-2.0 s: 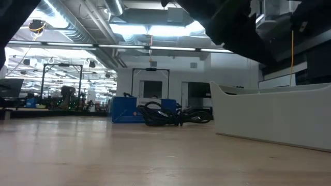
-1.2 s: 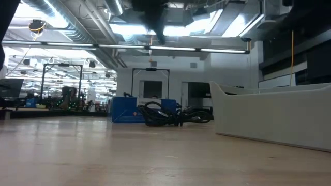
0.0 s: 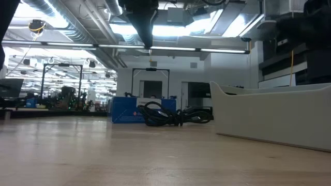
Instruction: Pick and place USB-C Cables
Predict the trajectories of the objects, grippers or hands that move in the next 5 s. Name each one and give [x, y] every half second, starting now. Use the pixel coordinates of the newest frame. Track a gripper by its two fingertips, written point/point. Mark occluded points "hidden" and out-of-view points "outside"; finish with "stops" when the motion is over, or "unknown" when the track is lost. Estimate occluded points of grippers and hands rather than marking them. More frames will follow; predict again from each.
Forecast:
bundled black cable: [173, 115] [173, 115] [173, 115] [173, 115] [173, 115] [162, 117] [155, 89] [185, 60] [216, 32] [239, 22] [251, 40]
robot's left gripper: [152, 48]/[151, 48] [152, 48]/[151, 48] [174, 53]/[175, 52] [166, 84]/[168, 84] [161, 108]/[165, 110] [150, 120]/[151, 123] [147, 96]/[147, 96] [187, 35]/[187, 35] [220, 7]/[220, 7] [247, 32]/[247, 32] [256, 68]/[256, 68]
robot's right gripper: [282, 27]/[279, 29] [267, 47]/[265, 48] [268, 46]/[266, 47] [270, 46]/[267, 47] [275, 44]/[273, 45] [276, 44]/[273, 45] [276, 44]/[273, 45] [276, 44]/[273, 45] [272, 45]/[269, 46] stops

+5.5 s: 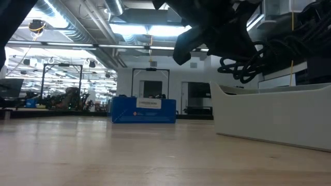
bundled black cable: [263, 59] [259, 69] [255, 79] [252, 88] [250, 89] stops
robot's left gripper: [260, 64]/[260, 64] [260, 63]/[256, 67] [269, 52]/[265, 57] [258, 67]/[254, 72] [241, 62]/[239, 67] [171, 57]/[168, 56] [119, 61]/[117, 60] [109, 53]/[107, 51] [96, 56]/[93, 55] [85, 49]/[81, 46] [86, 47]/[81, 44]

